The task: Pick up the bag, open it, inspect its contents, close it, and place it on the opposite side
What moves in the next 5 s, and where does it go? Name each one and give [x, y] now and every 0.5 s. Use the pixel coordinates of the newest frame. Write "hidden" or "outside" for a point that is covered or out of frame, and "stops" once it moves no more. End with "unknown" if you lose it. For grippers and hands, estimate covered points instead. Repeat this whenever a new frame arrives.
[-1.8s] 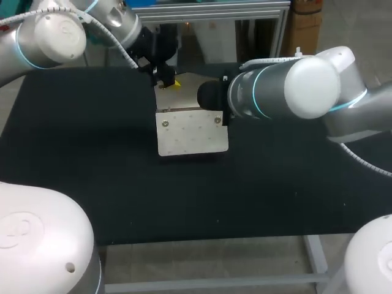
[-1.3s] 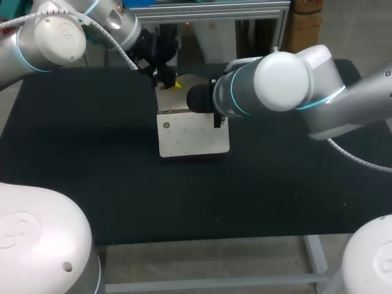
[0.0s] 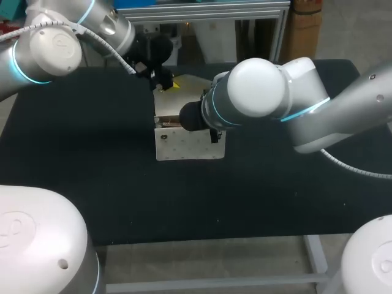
robot's right gripper: [203, 119] [203, 122] [200, 118] [201, 118] [202, 123] [203, 124] [202, 124] [202, 124] [202, 124] [202, 124] [203, 106]

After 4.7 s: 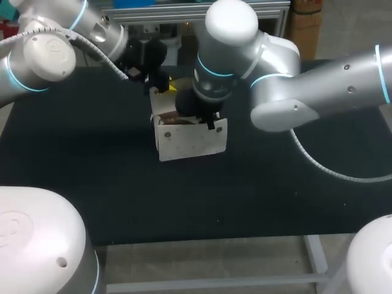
white flap handbag: [188, 121] [189, 120] [190, 121] [191, 122] [192, 126] [193, 130] [194, 134] [195, 136] [197, 138] stops
robot's left gripper: [172, 87] [173, 86] [173, 86] [176, 89] [176, 95] [181, 101] [180, 106] [180, 107] [186, 111] [187, 114] [188, 116]
robot's right gripper: [201, 119] [206, 98] [217, 94] [224, 106] [222, 117] [221, 132] [218, 138] [217, 151] [221, 163] [222, 160] [218, 156]

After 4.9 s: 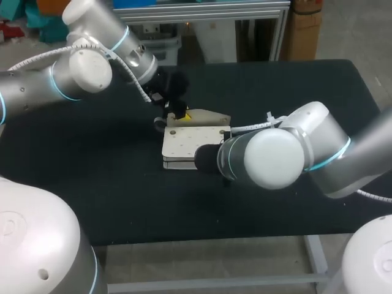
white flap handbag: [197, 140] [198, 142] [198, 143] [199, 145] [199, 146] stops
robot's left gripper: [188, 115] [189, 117] [189, 118] [190, 118] [192, 129] [192, 129] [187, 120] [188, 119] [188, 129] [188, 141] [190, 140]

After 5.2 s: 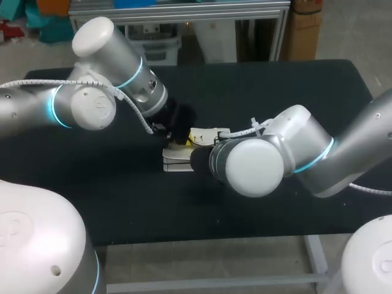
robot's left gripper: [189, 140] [188, 143] [181, 134] [176, 126] [172, 123] [170, 118] [169, 115] [163, 105] [159, 100] [160, 96] [158, 102]
robot's right gripper: [217, 155] [216, 155] [216, 155] [216, 155] [216, 155] [216, 155] [215, 153] [230, 145] [239, 135] [242, 130] [250, 124]

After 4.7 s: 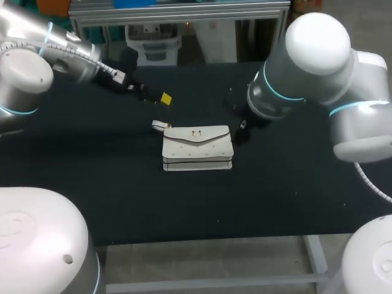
robot's left gripper: [159, 98] [156, 103] [154, 104] [154, 105] [158, 108] [160, 118] [161, 122] [161, 126] [162, 131] [163, 130] [160, 133]
robot's right gripper: [246, 124] [250, 123] [258, 118] [264, 114] [259, 119] [260, 124] [256, 124] [245, 130] [239, 133] [231, 134] [227, 135]

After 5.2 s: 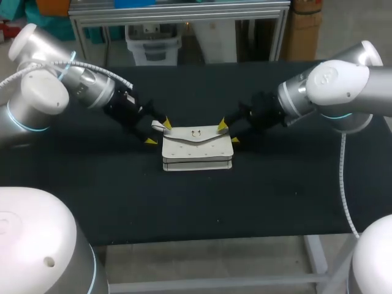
robot's left gripper: [160, 133] [166, 136] [167, 135] [165, 135] [165, 135] [166, 135] [162, 133] [154, 132] [147, 133] [146, 133] [141, 133]
robot's right gripper: [227, 134] [225, 137] [225, 138] [227, 135] [226, 135] [226, 134] [230, 134] [230, 139] [232, 143] [231, 147] [226, 146]

